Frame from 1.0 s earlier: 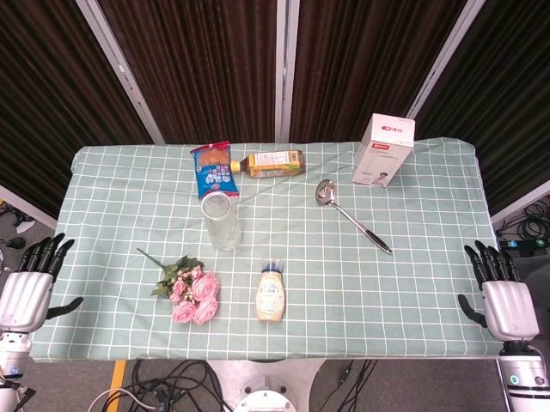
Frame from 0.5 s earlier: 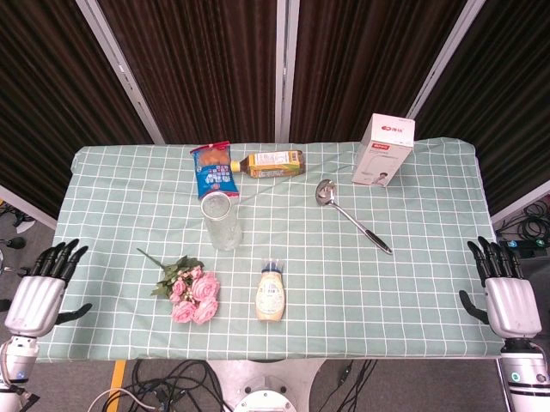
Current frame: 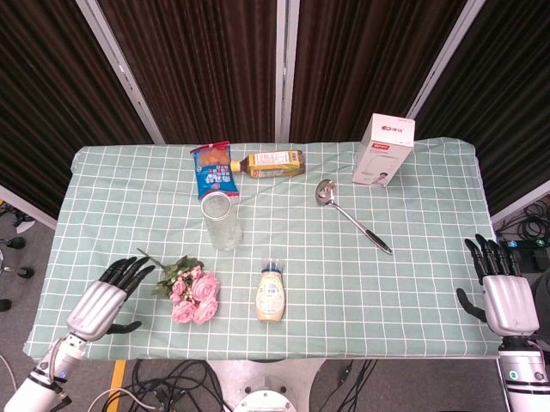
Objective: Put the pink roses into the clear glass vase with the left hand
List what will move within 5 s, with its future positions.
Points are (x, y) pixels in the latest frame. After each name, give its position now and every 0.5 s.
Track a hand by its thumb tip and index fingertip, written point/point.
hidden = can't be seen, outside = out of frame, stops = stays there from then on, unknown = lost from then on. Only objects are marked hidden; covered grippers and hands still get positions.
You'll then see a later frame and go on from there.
pink rose bouquet: (187, 289) (187, 289) (187, 289) (186, 289) (172, 282) (108, 206) (121, 169) (108, 139) (147, 147) (175, 168) (197, 195)
left robot hand: (140, 324)/(154, 267) (175, 322)/(200, 269) (182, 324)/(212, 273) (185, 320)/(210, 281) (175, 306)/(198, 270) (119, 234)/(135, 191) (116, 202)/(100, 143) (132, 143)/(87, 128) (160, 145)/(127, 136) (191, 172)/(163, 157) (200, 213)/(172, 154)
right robot hand: (458, 289)/(467, 239) (461, 289)/(469, 239) (462, 290)/(470, 241) (464, 292)/(473, 243) (467, 293)/(476, 244) (467, 294)/(474, 245) (463, 294)/(472, 245) (468, 290)/(477, 242) (472, 285)/(480, 240) stops

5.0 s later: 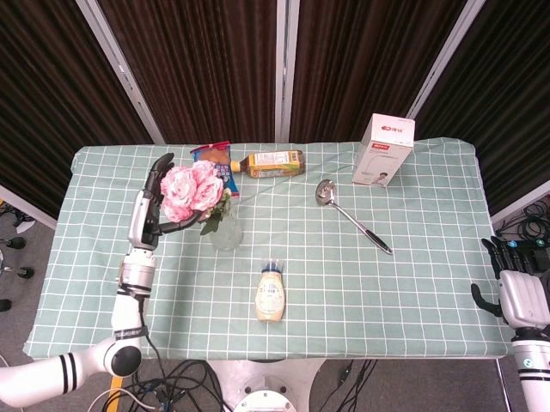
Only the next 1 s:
left robot hand: (200, 213)/(172, 154) (158, 207)/(119, 145) (112, 241)/(101, 191)

